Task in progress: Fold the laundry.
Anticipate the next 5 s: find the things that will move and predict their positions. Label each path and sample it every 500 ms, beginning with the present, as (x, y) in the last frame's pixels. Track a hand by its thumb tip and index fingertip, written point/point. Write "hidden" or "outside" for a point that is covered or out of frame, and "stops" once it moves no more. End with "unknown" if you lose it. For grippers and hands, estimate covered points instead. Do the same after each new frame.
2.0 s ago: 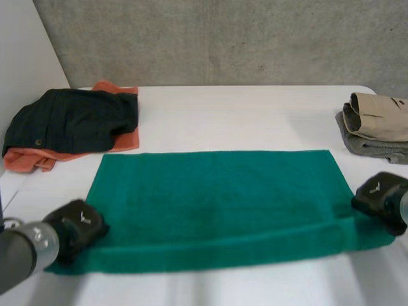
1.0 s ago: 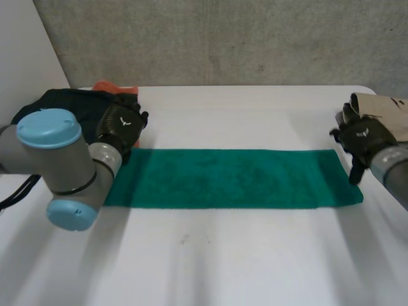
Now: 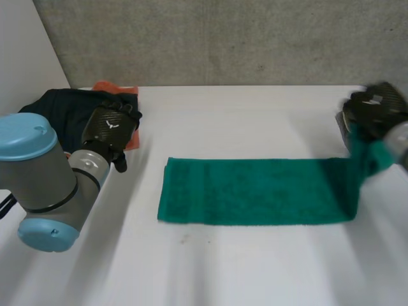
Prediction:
green towel: (271, 187) (252, 190) (234, 192) (221, 194) (213, 197) (207, 198) (204, 197) (204, 196) (210, 185) stops
left robot hand: (121, 170)/(140, 115) (136, 170)/(156, 112) (151, 170)/(173, 110) (164, 184)/(181, 125) (175, 207)/(185, 152) (188, 214)/(200, 160) (203, 196)/(233, 138) (214, 182)/(259, 120) (201, 167)/(242, 106) (202, 175)/(243, 115) (202, 177)/(242, 117)
right robot hand: (360, 135)/(347, 118) (333, 154)/(319, 133) (305, 172)/(290, 148) (279, 190)/(262, 158) (252, 206)/(235, 164) (234, 217)/(214, 170) (226, 221)/(203, 178) (220, 223)/(196, 187) (235, 194)/(213, 159) (242, 222)/(217, 180) (237, 208)/(215, 175)

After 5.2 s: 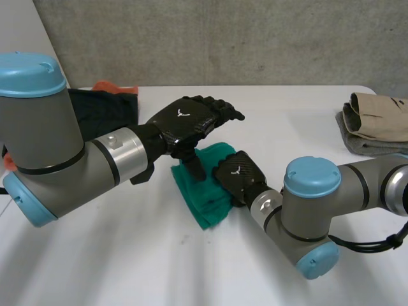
green towel: (209, 182) (209, 171) (373, 45) (386, 103) (382, 104) stops
dark navy shorts: (71, 122) (71, 122) (71, 122) (71, 122) (71, 122) (71, 122) (79, 113) (176, 137) (243, 160) (249, 164) (249, 166)
left robot hand: (201, 178)/(242, 118) (199, 177)/(239, 118) (204, 147)/(245, 78) (213, 159)/(256, 92) (227, 156)/(280, 78) (130, 116)/(160, 63) (80, 106)/(92, 82) (198, 138)/(212, 115) (217, 161)/(235, 129) (179, 164)/(193, 136) (175, 166)/(187, 147)
right robot hand: (235, 203)/(215, 173) (235, 178)/(217, 152) (397, 59)/(392, 35) outside outside (285, 209)/(247, 157) (290, 214)/(253, 163) (312, 195)/(293, 139) (337, 175)/(319, 115) (361, 183)/(332, 122) (350, 200)/(323, 150)

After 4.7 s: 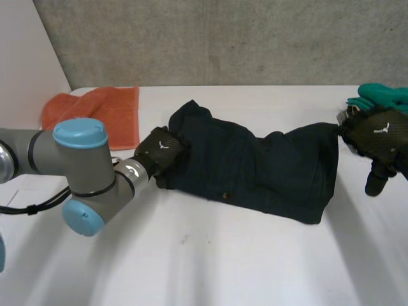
dark navy shorts: (250, 164) (248, 167) (239, 150) (237, 175) (245, 191) (250, 168) (255, 145) (241, 175) (239, 33) (234, 107) (229, 182)
left robot hand: (177, 164)/(188, 144) (175, 168)/(186, 150) (171, 156)/(181, 140) (268, 224)/(287, 188) (168, 171)/(187, 117) (152, 149)/(169, 114) (137, 128)/(150, 112) (132, 124)/(143, 110) outside outside outside
right robot hand: (371, 192)/(339, 129) (336, 205)/(312, 163) (310, 172)/(296, 147) (271, 115)/(251, 78) (328, 178)/(307, 120) (330, 151)/(311, 110) (331, 124)/(316, 99) (303, 112)/(288, 94) outside outside outside

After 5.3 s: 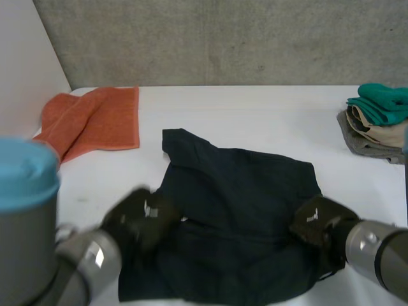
dark navy shorts: (226, 226) (227, 209) (228, 192) (235, 181) (252, 180) (240, 185) (222, 191) (209, 194) (206, 193) (209, 184) (238, 138)
left robot hand: (161, 245)/(177, 226) (166, 207)/(182, 175) (170, 168)/(188, 124) (171, 150)/(189, 95) (166, 162)/(186, 101) (180, 169)/(198, 107) (198, 175)/(214, 113) (200, 188)/(212, 131) (188, 198)/(205, 143) (217, 156)/(264, 84) (210, 141)/(256, 66)
right robot hand: (309, 252)/(293, 229) (308, 239)/(294, 206) (308, 225)/(296, 183) (316, 206)/(304, 164) (337, 178)/(323, 151) (309, 176)/(294, 139) (269, 180)/(254, 127) (245, 187)/(230, 128) (243, 205)/(225, 151) (232, 227)/(211, 168) (256, 158)/(241, 114)

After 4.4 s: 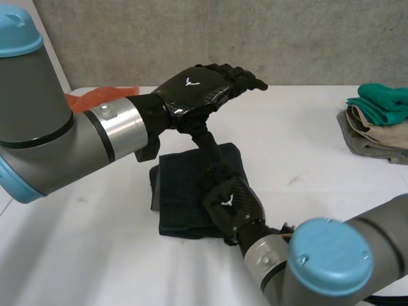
green towel: (382, 104) (382, 104) (382, 104) (382, 107) (382, 111) (381, 115) stops
dark navy shorts: (203, 193) (232, 147) (262, 102) (302, 94) (346, 96) (380, 98) (376, 101) stops
left robot hand: (218, 159)/(265, 87) (212, 144)/(257, 70) (205, 129)/(250, 53) (205, 130)/(249, 53) (207, 135)/(251, 58) (210, 137)/(255, 59) (221, 129)/(273, 39) (63, 113)/(76, 61) (52, 120)/(61, 82) (43, 129)/(51, 101) (40, 143)/(46, 119)
right robot hand: (228, 241)/(205, 178) (252, 172)/(235, 125) (276, 103)/(265, 71) outside outside outside outside (276, 180)/(240, 124) (287, 200)/(252, 145) (295, 212)/(261, 158) (297, 211)/(263, 156)

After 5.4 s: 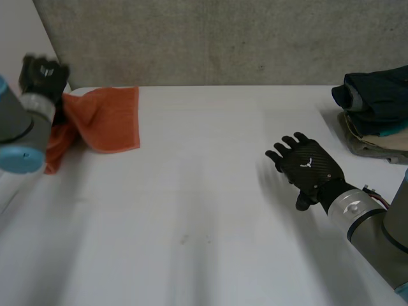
orange towel: (87, 124) (97, 128) (97, 128) (97, 128) (98, 127) (98, 127) (138, 113) (209, 138) (226, 209) (229, 216) (245, 190)
left robot hand: (60, 112)/(66, 86) (249, 147)/(253, 123) (101, 132)/(109, 87) (113, 150)/(119, 124) (106, 134)/(111, 113) (116, 149)/(119, 122) (129, 89)/(138, 77) (171, 51)/(186, 43) (176, 151)/(181, 125) (142, 215)/(138, 166) (155, 205)/(149, 154)
right robot hand: (300, 207)/(268, 153) (332, 175)/(314, 116) (329, 182)/(310, 123) (328, 187)/(309, 130) (328, 187)/(309, 130) (328, 187)/(309, 130) (329, 183)/(312, 125) (332, 173)/(321, 113) (312, 181)/(305, 129) (260, 222)/(245, 191) (254, 112)/(237, 80)

